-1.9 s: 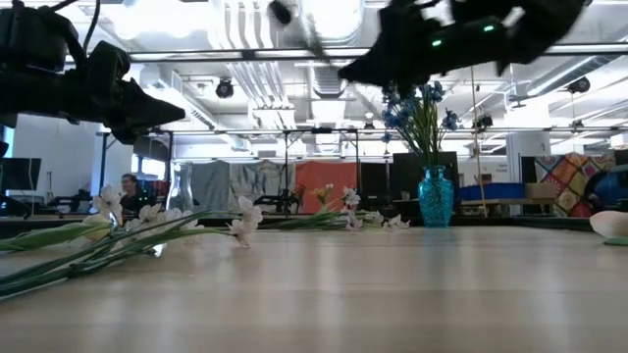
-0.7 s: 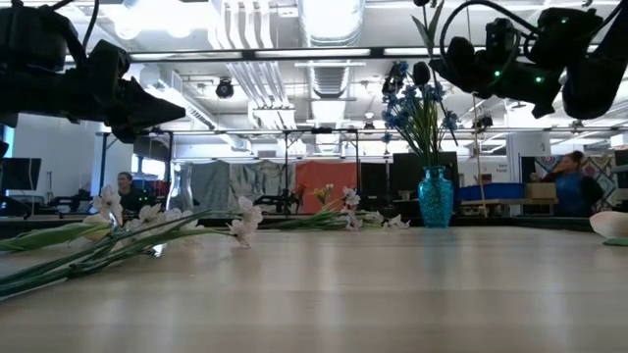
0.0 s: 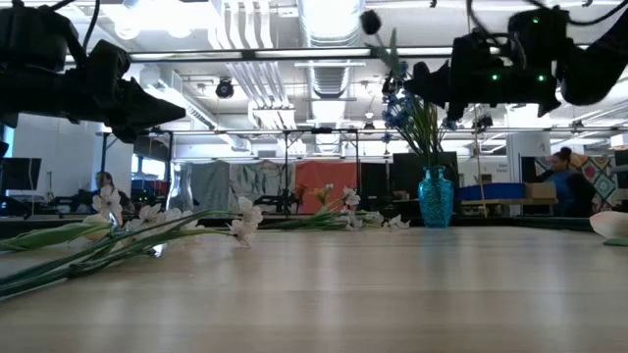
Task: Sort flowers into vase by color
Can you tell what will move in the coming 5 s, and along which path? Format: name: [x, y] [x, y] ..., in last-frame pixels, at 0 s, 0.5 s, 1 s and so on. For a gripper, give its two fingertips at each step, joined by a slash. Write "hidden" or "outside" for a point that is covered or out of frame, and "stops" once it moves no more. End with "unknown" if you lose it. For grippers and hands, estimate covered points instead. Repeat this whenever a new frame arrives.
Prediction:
dark tulip with long stem: [403, 77] [408, 168] [415, 194] [422, 220] [418, 175] [410, 113] [402, 50] [439, 37] [450, 52] [448, 43] [441, 45]
dark tulip with broad leaves: [430, 127] [430, 127] [431, 127] [432, 127] [433, 127] [433, 126] [434, 126] [435, 126] [441, 126] stops
robot's right gripper: [402, 86]/[402, 86] [415, 170]/[415, 170] [437, 226]/[438, 226] [399, 203]/[404, 203] [386, 234]/[391, 231] [366, 193]/[366, 193] [378, 46]/[378, 46] [436, 14]/[436, 14] [454, 38]/[454, 38] [452, 20]/[452, 20] [446, 18]/[446, 18]

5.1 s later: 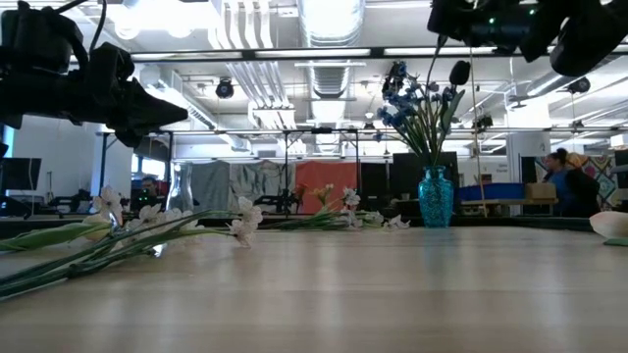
dark tulip with long stem: [440, 46] [431, 71] [425, 86] [419, 93] [410, 100] [407, 105] [409, 107] [414, 118] [416, 123] stops
robot's right gripper: [441, 24]/[441, 24] [429, 49]/[429, 49] [426, 67]/[428, 67] [421, 77]/[428, 76] [399, 97]/[413, 93] [393, 99]/[407, 92] [399, 93]/[399, 92] [407, 110]/[407, 109] [407, 113]/[410, 112] [396, 98]/[406, 93] [401, 99]/[401, 99]

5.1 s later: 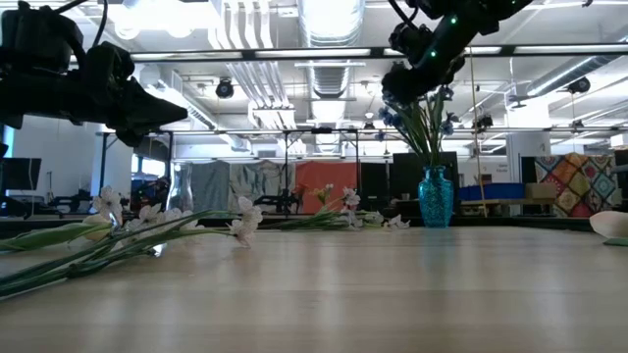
robot's left gripper: [186, 114]/[186, 114] [186, 114]/[186, 114] [186, 114]/[186, 114] [186, 114]/[186, 114] [185, 113]/[185, 113] [193, 117]/[193, 117] [222, 142]/[222, 142] [255, 171]/[255, 171] [290, 190]/[290, 189] [298, 212]/[299, 211] [290, 228]/[290, 228]
robot's right gripper: [403, 101]/[403, 101] [404, 112]/[404, 112] [397, 105]/[405, 101] [403, 80]/[415, 76] [393, 55]/[403, 53] [385, 36]/[385, 36] [379, 61]/[379, 61] [391, 119]/[391, 119] [399, 137]/[399, 137] [401, 140]/[401, 140] [402, 142]/[402, 142]

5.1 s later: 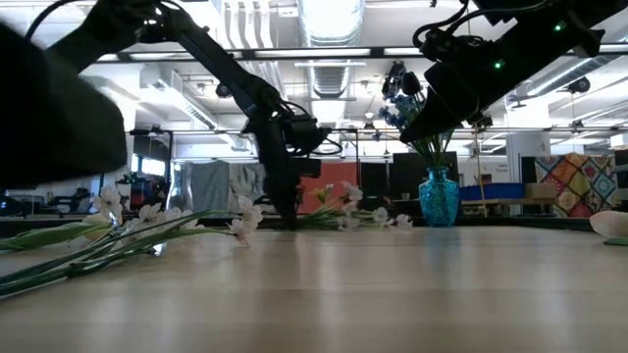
white blossom sprig: [333, 216] [322, 172] [275, 131] [227, 91] [190, 63] [194, 81] [194, 85] [192, 108] [190, 130] stops
robot's left gripper: [288, 229]/[288, 229] [294, 179]/[294, 179] [250, 108]/[250, 108] [204, 62]/[204, 62] [192, 86]/[192, 86] [194, 101]/[194, 101] [195, 105]/[195, 105] [191, 109]/[199, 108] [189, 121]/[199, 122] [180, 123]/[189, 124] [179, 107]/[188, 105]
robot's right gripper: [402, 142]/[402, 142] [402, 142]/[402, 142] [399, 138]/[399, 138] [398, 137]/[398, 137] [398, 136]/[398, 136] [398, 135]/[398, 135] [398, 135]/[398, 135] [394, 129]/[394, 129] [392, 125]/[392, 125] stops

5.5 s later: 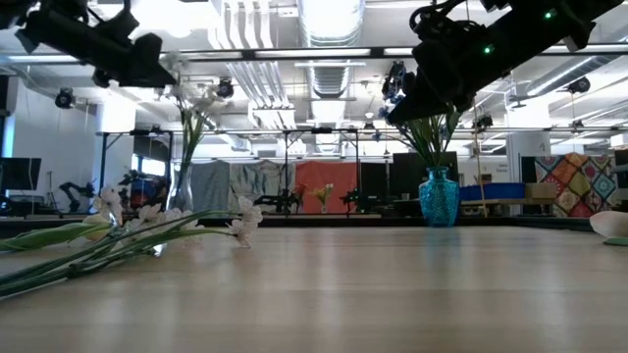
pale pink tulip: [613, 228] [613, 228] [613, 228] [613, 228] [606, 223] [569, 199] [532, 174] [473, 140] [379, 94] [301, 56] [287, 49]
robot's left gripper: [164, 85]/[174, 82] [174, 78]/[177, 74] [180, 90]/[181, 89] [181, 86]/[181, 86] [184, 90]/[184, 90] [187, 94]/[187, 94] [187, 92]/[187, 92] [183, 73]/[183, 73] [195, 72]/[192, 65] [231, 58]/[229, 52] [267, 47]/[259, 32]
robot's right gripper: [389, 121]/[389, 121] [387, 118]/[387, 118] [409, 133]/[409, 133] [497, 153]/[498, 154] outside outside outside [444, 130]/[444, 130] [335, 25]/[336, 26] [289, 57]/[289, 57] [256, 45]/[256, 45]

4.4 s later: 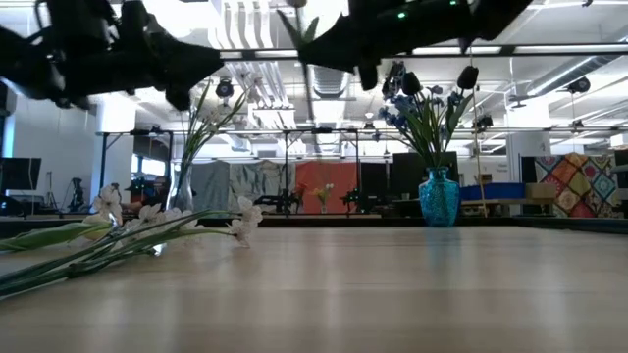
pale pink tulip: [304, 57] [289, 50] [275, 44] [270, 42] [271, 43] [264, 45] [245, 50] [197, 32] [167, 37] [168, 45] [171, 41]
robot's left gripper: [222, 62]/[220, 56] [262, 48]/[255, 35] [264, 38]/[254, 23] [267, 37]/[257, 23] [281, 27]/[270, 14] [274, 14]/[274, 14] [256, 13]/[256, 13] outside [176, 7]/[176, 7] [176, 21]/[176, 21] [188, 17]/[188, 17]
robot's right gripper: [300, 57]/[300, 57] [257, 46]/[257, 46] [262, 34]/[263, 34] [261, 40]/[261, 40] [261, 41]/[261, 42] [275, 62]/[281, 68] [279, 57]/[288, 65] [286, 67]/[286, 68] stops

